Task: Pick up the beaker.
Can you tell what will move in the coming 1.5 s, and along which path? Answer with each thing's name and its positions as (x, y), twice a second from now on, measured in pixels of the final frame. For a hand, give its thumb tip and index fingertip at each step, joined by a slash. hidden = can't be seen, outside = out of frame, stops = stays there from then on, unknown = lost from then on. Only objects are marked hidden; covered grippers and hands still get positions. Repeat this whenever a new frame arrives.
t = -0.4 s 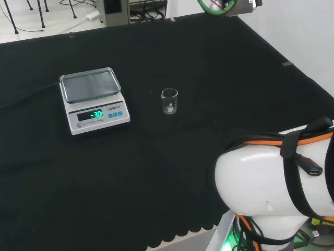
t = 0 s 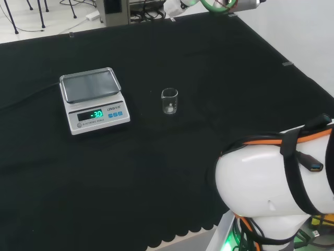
five-fingered robot hand: (168, 10)/(175, 0) (174, 9)/(180, 0) (173, 19)/(176, 1) (169, 32)/(172, 8)

